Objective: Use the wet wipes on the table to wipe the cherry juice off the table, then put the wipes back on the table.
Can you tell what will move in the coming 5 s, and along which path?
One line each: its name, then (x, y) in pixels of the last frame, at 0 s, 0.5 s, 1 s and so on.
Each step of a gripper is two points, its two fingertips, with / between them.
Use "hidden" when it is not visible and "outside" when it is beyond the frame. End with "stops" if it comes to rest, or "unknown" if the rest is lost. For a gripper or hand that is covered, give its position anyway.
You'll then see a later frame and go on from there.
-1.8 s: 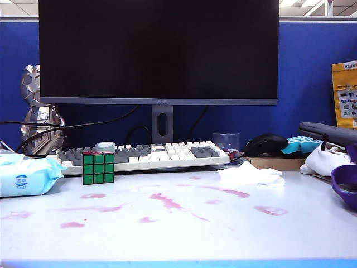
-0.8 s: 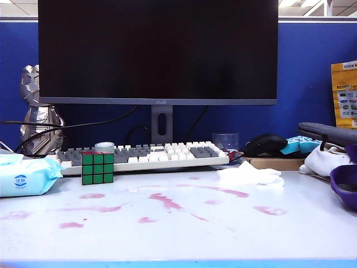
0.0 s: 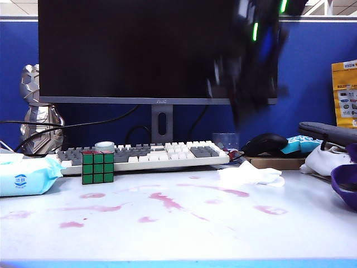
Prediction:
white wet wipe: (250, 175) (248, 175) (245, 174) (226, 174) (206, 174) (194, 178) (209, 179) (229, 178) (149, 191) (141, 185) (125, 191)
robot's right gripper: (237, 131)/(239, 131) (240, 164)/(264, 161) (244, 176)/(255, 175) (205, 177)/(207, 177) (210, 172)/(212, 172) (165, 183)/(167, 184) (244, 184)/(246, 183) (211, 180)/(213, 181) (114, 199)/(116, 199) (155, 183)/(157, 183) (104, 194)/(106, 195)

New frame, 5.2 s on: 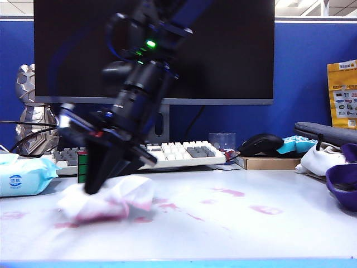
white wet wipe: (108, 199) (185, 187) (174, 191) (219, 185) (256, 179) (185, 189) (197, 185) (201, 185) (190, 189) (185, 193) (198, 199)
robot's right gripper: (80, 202)/(83, 203) (171, 196)/(173, 195) (166, 194)/(169, 194) (173, 202)/(175, 201) (247, 185)/(249, 185) (154, 202)/(156, 202) (182, 195)/(183, 194) (173, 199)/(175, 199) (97, 221)/(100, 220) (199, 196)/(201, 195) (185, 212)/(188, 212)

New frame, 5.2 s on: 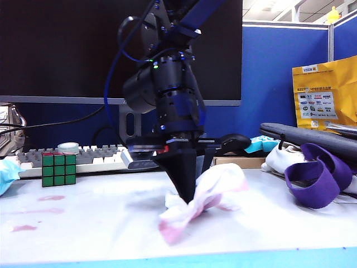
white wet wipe: (202, 201) (218, 198) (209, 199) (199, 195) (160, 191) (181, 179) (197, 177) (219, 174) (149, 185) (170, 180) (144, 182)
robot's right gripper: (192, 212)/(195, 211) (265, 200)/(267, 200) (185, 225)/(187, 224) (241, 201)/(243, 200) (125, 201)/(127, 201) (176, 180)/(177, 179) (125, 194)/(128, 193) (222, 178)/(224, 178) (113, 197)/(116, 196) (201, 180)/(203, 180) (88, 192)/(90, 192)

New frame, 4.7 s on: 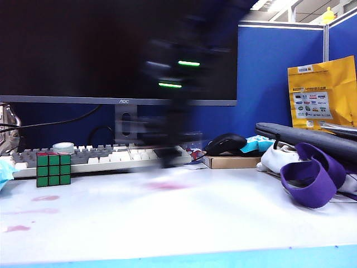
white wet wipe: (163, 180) (126, 183) (87, 191) (91, 192) (60, 204) (95, 195) (82, 202) (33, 222) (107, 184) (89, 184) (84, 185)
robot's right gripper: (150, 184)/(153, 184) (112, 185)/(115, 184) (47, 199)/(50, 198) (146, 184)/(148, 183) (33, 213)/(36, 212) (84, 203)/(86, 202) (63, 204)/(65, 203) outside/(4, 232) (98, 179)/(100, 178) (71, 169)/(92, 165) (115, 21)/(116, 21)

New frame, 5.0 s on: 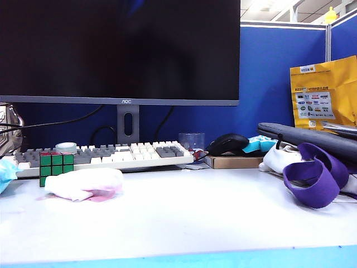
robot's right gripper: (120, 4)/(122, 3) outside outside outside outside outside outside stops

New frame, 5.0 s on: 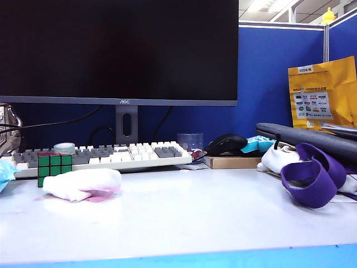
white wet wipe: (83, 185) (83, 185) (82, 185) (81, 185) (81, 185) (81, 185) (78, 187) (24, 196) (46, 191) (10, 208) hidden
robot's left gripper: outside outside (48, 81)/(51, 79) (75, 142)/(79, 142) (66, 149)/(69, 149) (68, 165)/(93, 165) (80, 184)/(97, 185) (1, 202)/(3, 203) (78, 189)/(80, 189) outside outside

